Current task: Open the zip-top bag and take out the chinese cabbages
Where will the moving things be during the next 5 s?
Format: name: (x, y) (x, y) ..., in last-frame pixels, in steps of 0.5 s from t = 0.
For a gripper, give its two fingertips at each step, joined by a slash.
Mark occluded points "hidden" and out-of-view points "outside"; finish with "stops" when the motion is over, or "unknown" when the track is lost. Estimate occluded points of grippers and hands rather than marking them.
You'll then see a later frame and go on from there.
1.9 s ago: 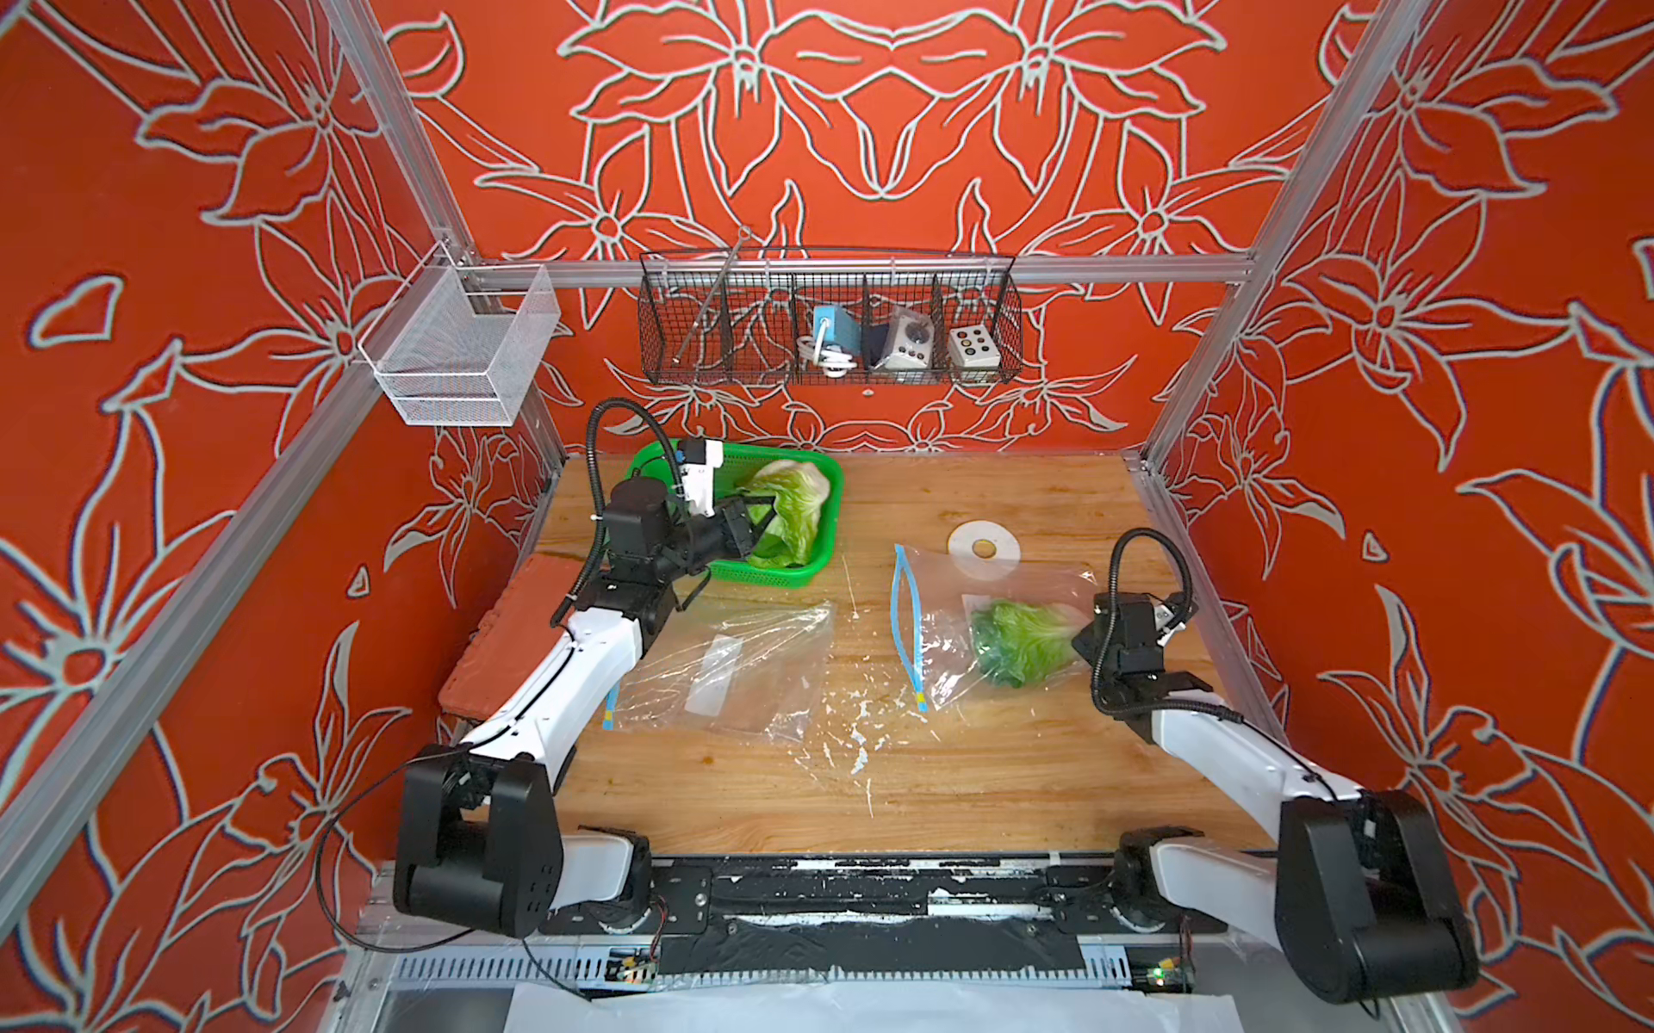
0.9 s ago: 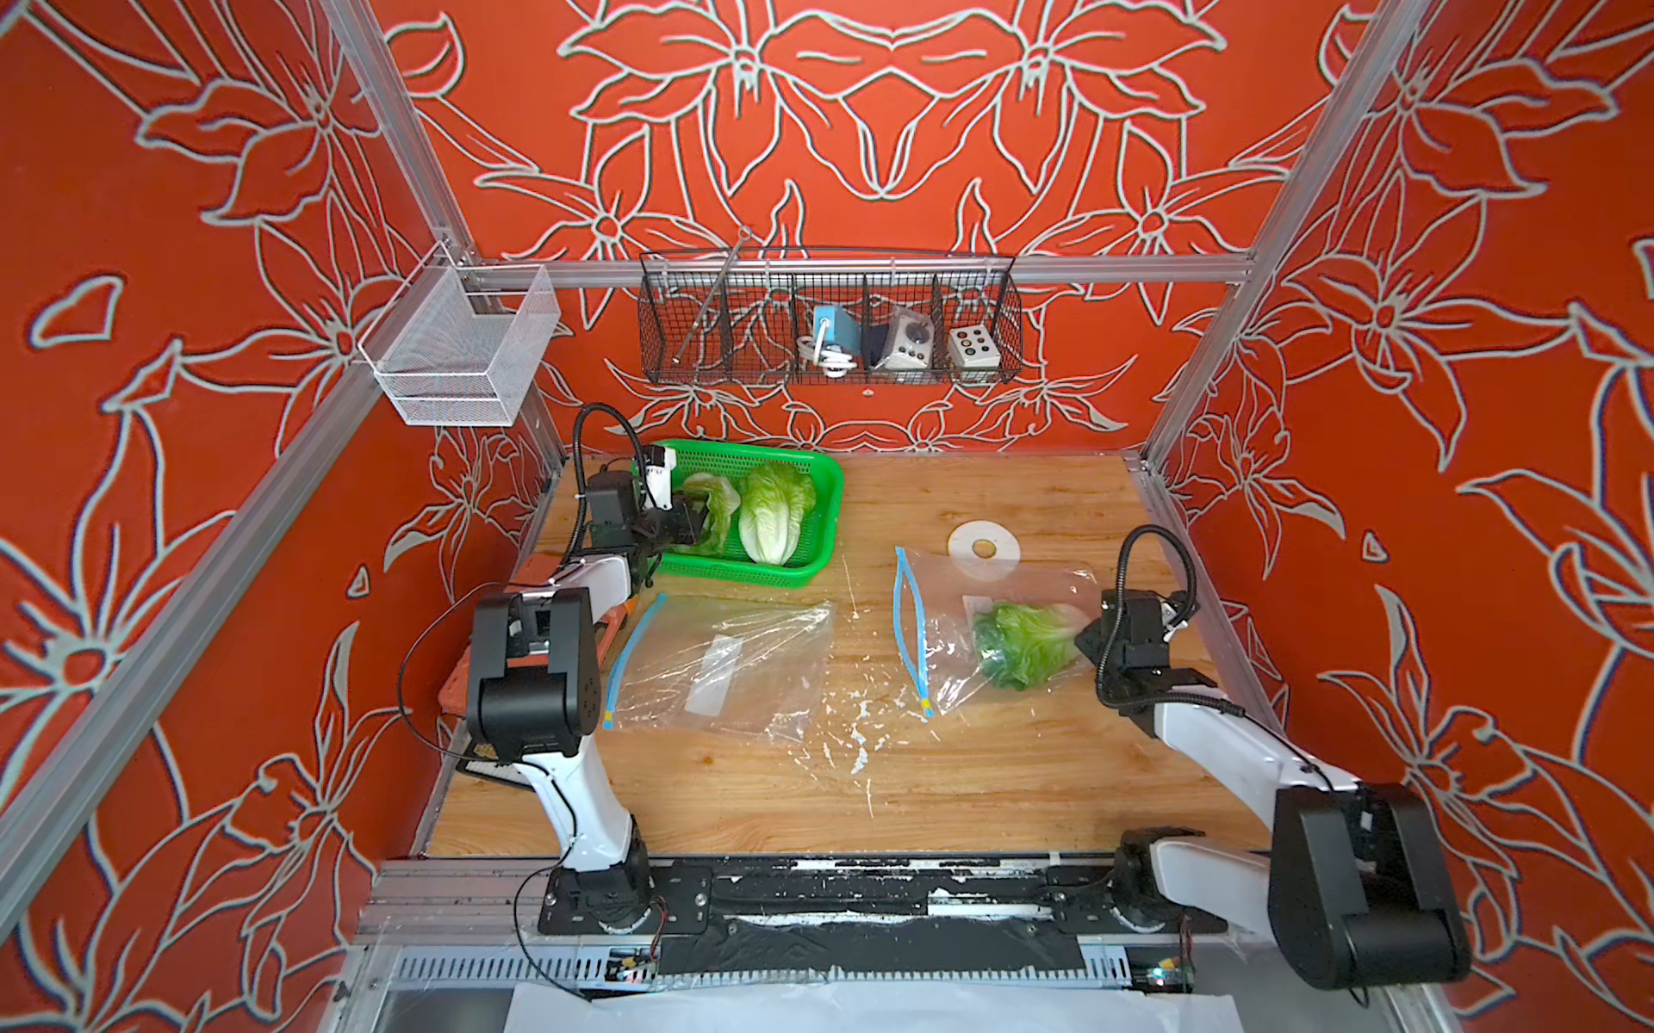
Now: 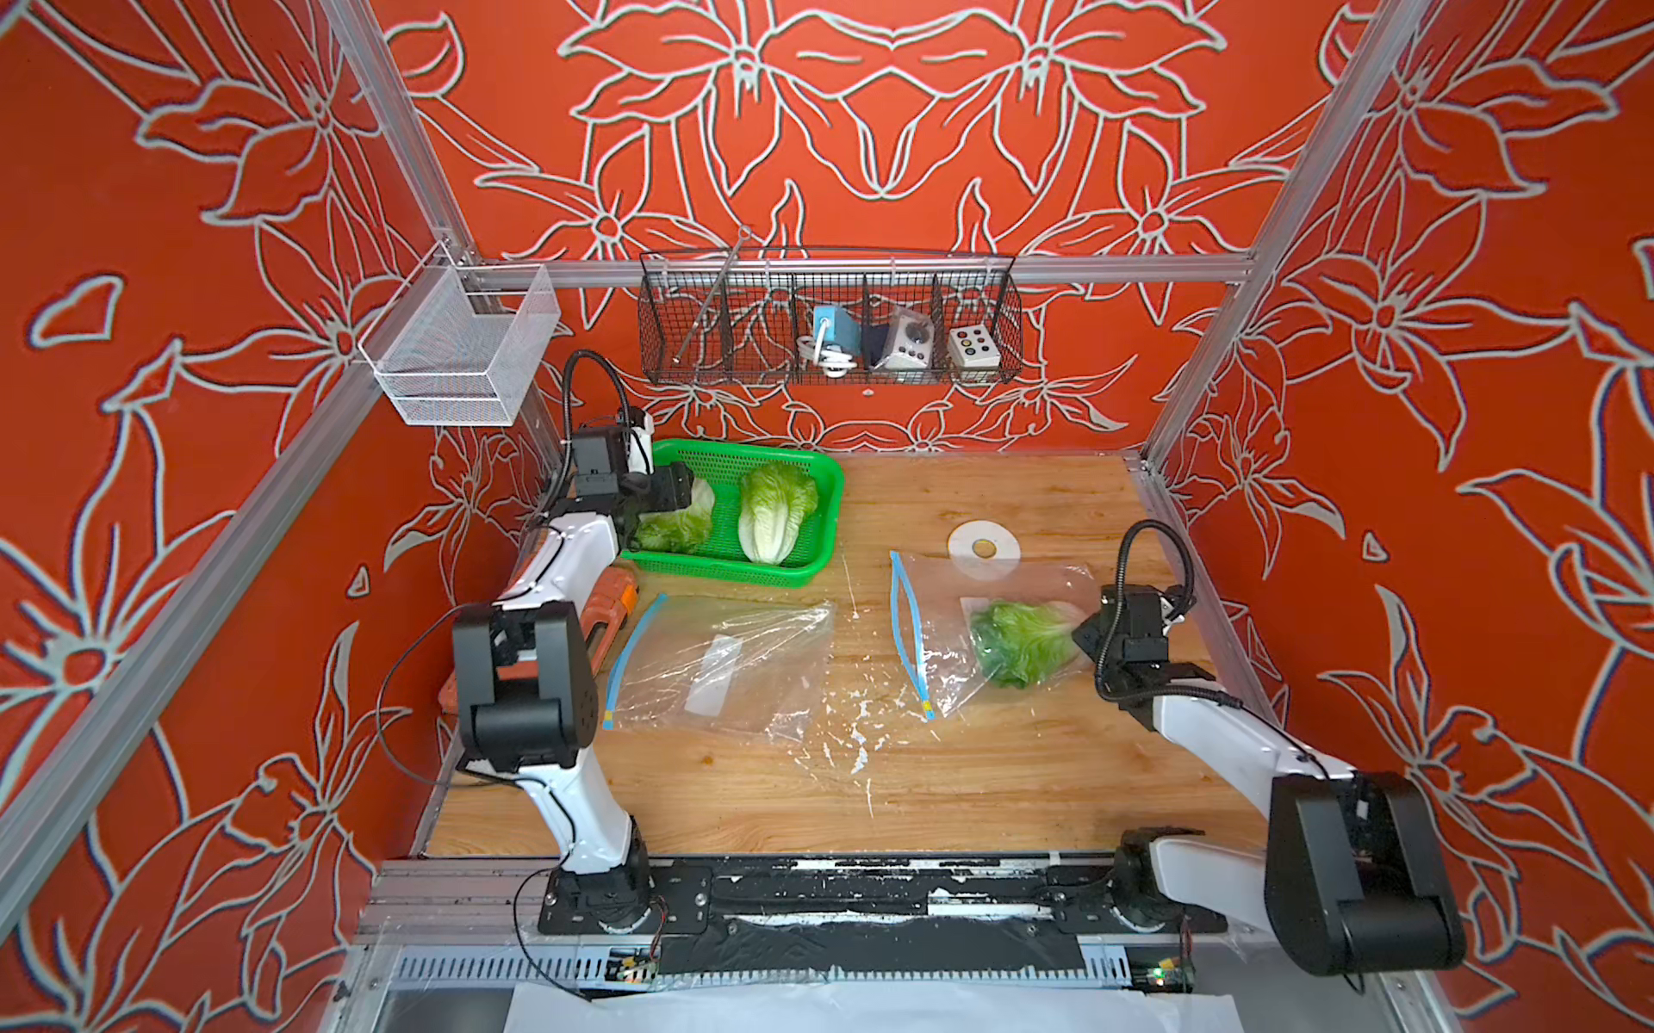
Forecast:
robot's left gripper: (650, 477)/(691, 474) (657, 507)/(690, 510) (654, 509)/(693, 509) (750, 513)/(786, 511) (873, 631)/(882, 629) (893, 632)/(901, 630) (880, 634)/(888, 631) (894, 627)/(897, 626) (913, 646)/(918, 645) (945, 642)/(963, 633) (964, 656)/(981, 646)
robot's right gripper: (1108, 632)/(1108, 632) (1106, 626)/(1106, 626) (1102, 626)/(1102, 626) (1083, 630)/(1083, 630) (1072, 632)/(1072, 632) (1069, 632)/(1070, 632) (1065, 634)/(1065, 634) stops

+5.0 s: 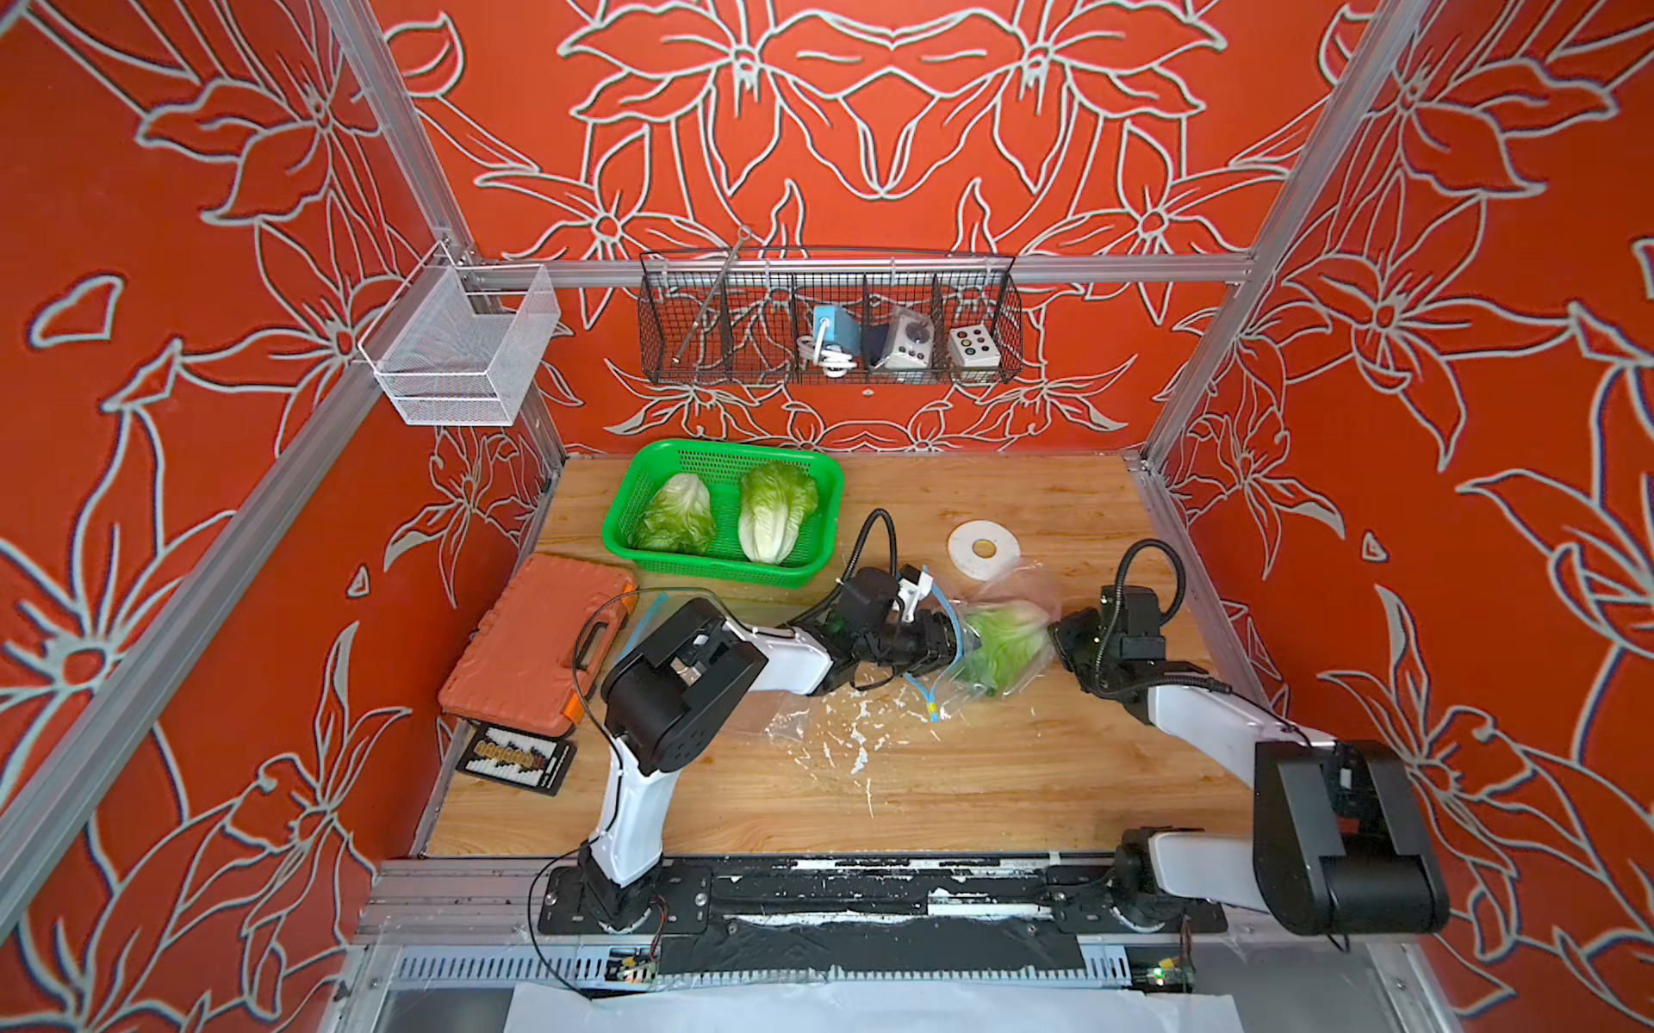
chinese cabbage: (998, 643) (998, 640) (987, 639) (966, 642) (959, 639) (940, 617) (883, 576) (814, 517) (765, 482) (739, 500) (723, 512)
clear zip-top bag with blue seal: (992, 635) (992, 638) (978, 637) (953, 636) (948, 631) (953, 624) (970, 626) (987, 638) stops
robot's left gripper: (964, 656)/(981, 646) (977, 643)/(986, 637) (952, 635)/(952, 635) (935, 641)/(936, 641) (935, 640)/(936, 640) (924, 626)/(924, 626) (874, 576)/(875, 576) (807, 530)/(808, 530) (765, 484)/(766, 484) (729, 509)/(745, 501) (699, 521)/(743, 504)
robot's right gripper: (1054, 635)/(1054, 635) (1052, 635)/(1052, 635) (1056, 598)/(1091, 635) (1001, 564)/(1039, 596) (1003, 594)/(1003, 595) (1047, 596)/(1047, 596) (1071, 594)/(1072, 594) stops

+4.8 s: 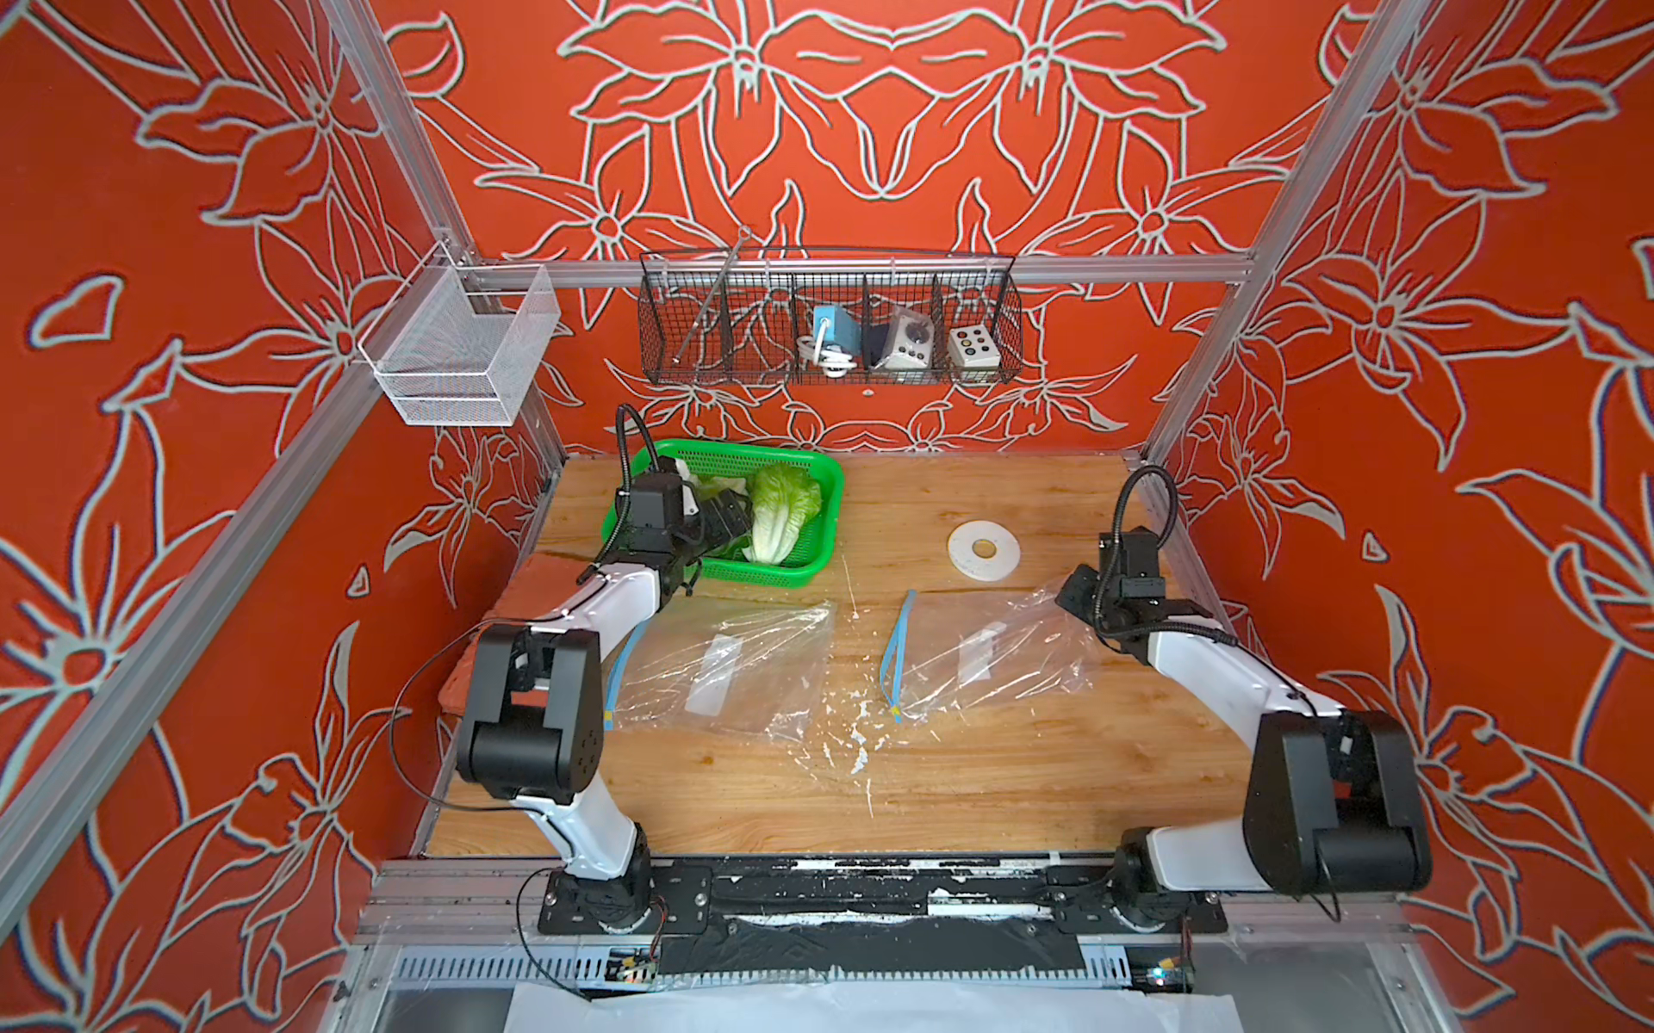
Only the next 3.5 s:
clear zip-top bag with blue seal: (987, 646) (986, 645) (985, 643) (982, 639) (979, 633) (979, 633) (960, 633) (950, 633)
robot's left gripper: (709, 523)/(749, 501) (700, 487)/(722, 483) (715, 525)/(731, 521) (686, 530)/(737, 518) (673, 598)/(733, 593) (649, 616)/(712, 618) stops
robot's right gripper: (1081, 593)/(1081, 593) (1080, 593)/(1080, 593) (1070, 578)/(1070, 579) (1058, 547)/(1111, 570) (1086, 575)/(1151, 595) (1102, 577)/(1170, 597) (1072, 610)/(1137, 618) (1059, 606)/(1122, 608)

